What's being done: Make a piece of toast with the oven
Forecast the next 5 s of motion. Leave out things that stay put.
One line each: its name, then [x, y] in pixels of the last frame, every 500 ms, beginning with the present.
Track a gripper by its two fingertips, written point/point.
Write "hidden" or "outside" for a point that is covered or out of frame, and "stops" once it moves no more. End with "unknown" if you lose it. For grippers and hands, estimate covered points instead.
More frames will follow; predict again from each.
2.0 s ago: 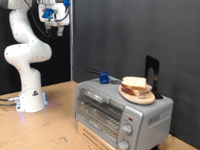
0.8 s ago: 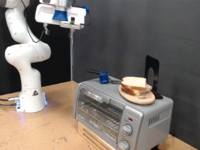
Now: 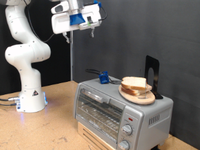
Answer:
glass oven door: [98, 114] [98, 114] [98, 114] [98, 114] [98, 114] [98, 114] [98, 114] [98, 114] [97, 114] [94, 115] [93, 116]
gripper: [71, 42]/[90, 38] [74, 44]/[91, 38] [80, 46]/[94, 39] [78, 59]/[93, 51] [72, 72]/[89, 64] [72, 75]/[88, 66] [72, 89]/[88, 81] [71, 98]/[87, 90] [66, 100]/[83, 92] [60, 104]/[79, 97] [58, 111]/[77, 104]

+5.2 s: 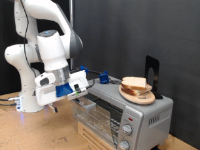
glass oven door: [93, 116] [91, 118] [88, 120] [87, 122] [85, 125] [82, 130] [80, 136] [78, 140] stops
gripper: [57, 111]/[77, 104] [55, 113]/[75, 107] [49, 120]/[70, 114] [47, 122]/[68, 117] [43, 127]/[65, 121] [36, 135]/[58, 129] [31, 142]/[54, 137] [31, 149]/[53, 145] outside/[50, 149] [19, 147]/[41, 141] [26, 137]/[47, 128]

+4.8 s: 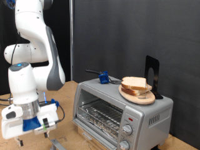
gripper: [23, 145]/[44, 138] [33, 123]/[51, 110] [39, 99]/[54, 84] [45, 89]/[59, 74] [64, 68]/[73, 54] [71, 62]/[78, 50] [88, 51]/[89, 44] [99, 46]/[99, 41] [98, 51]/[99, 46] [98, 60]/[99, 54] [98, 67]/[99, 62]

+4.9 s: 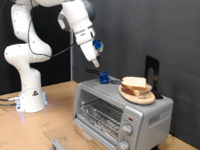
spatula with blue grip block: [106, 78] [106, 78] [106, 78] [106, 78] [106, 78] [108, 76] [110, 71] [108, 66] [98, 66] [84, 65] [77, 69]
gripper: [98, 66]/[99, 60] [98, 73]/[99, 67] [100, 77]/[101, 70] [103, 80]/[103, 73] [104, 81]/[105, 74] [105, 79]/[106, 75] [108, 71]/[108, 67] [107, 69]/[108, 64] [94, 69]/[96, 64] [78, 67]/[82, 63] [71, 73]/[75, 68]

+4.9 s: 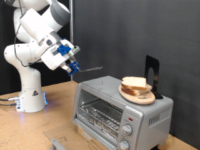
spatula with blue grip block: [77, 68] [77, 71] [85, 71] [93, 72] [98, 71] [101, 70] [100, 71] [100, 70] [101, 72] [104, 77] [108, 78]
gripper: [71, 71]/[76, 67] [72, 74]/[76, 70] [80, 72]/[84, 68] [88, 73]/[92, 69] [93, 72]/[97, 67] [96, 72]/[100, 67] [96, 73]/[100, 68] [95, 71]/[99, 66] [95, 74]/[99, 69] [99, 79]/[104, 74] [103, 79]/[107, 74]

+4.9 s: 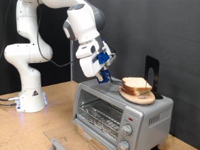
spatula with blue grip block: [107, 78] [112, 78] [116, 78] [120, 78] [123, 77] [120, 73] [116, 68] [109, 67] [99, 67] [86, 69] [74, 71]
slice of white bread: [137, 84] [139, 84] [141, 84] [142, 83] [142, 80] [139, 75] [135, 70] [127, 69] [117, 69] [102, 71] [89, 73]
gripper: [102, 80]/[107, 74] [107, 80]/[111, 75] [111, 80]/[116, 75] [114, 80]/[118, 75] [118, 80]/[122, 74] [117, 79]/[120, 73] [111, 72]/[114, 66] [105, 66]/[108, 61] [94, 70]/[97, 65] [79, 70]/[83, 64] [67, 73]/[72, 67]

